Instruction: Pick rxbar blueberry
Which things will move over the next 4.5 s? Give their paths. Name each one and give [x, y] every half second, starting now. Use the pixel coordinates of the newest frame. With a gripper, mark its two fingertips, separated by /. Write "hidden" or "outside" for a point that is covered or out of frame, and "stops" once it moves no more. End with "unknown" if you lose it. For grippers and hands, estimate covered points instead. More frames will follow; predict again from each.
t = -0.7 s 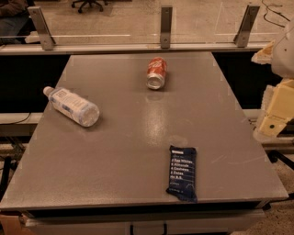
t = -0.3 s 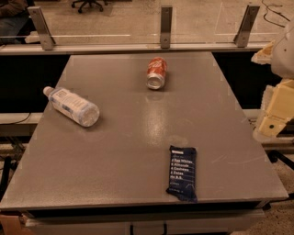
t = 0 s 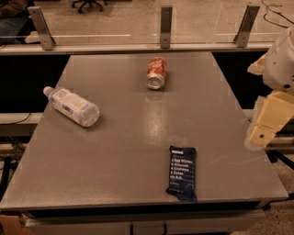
dark blue RXBAR snack bar: [182, 174] [182, 174] [182, 174] [182, 174] [181, 174] [180, 173] [179, 169] [174, 141] [168, 113] [163, 95]
robot gripper with yellow fingers: [252, 147]/[249, 70] [226, 165]/[236, 91] [203, 185]/[220, 114] [183, 205]/[203, 135] [173, 203]/[189, 143] [168, 191]/[176, 147] [169, 185]/[171, 149] [164, 154]/[166, 122] [160, 124]/[160, 94] [157, 105]/[156, 75]

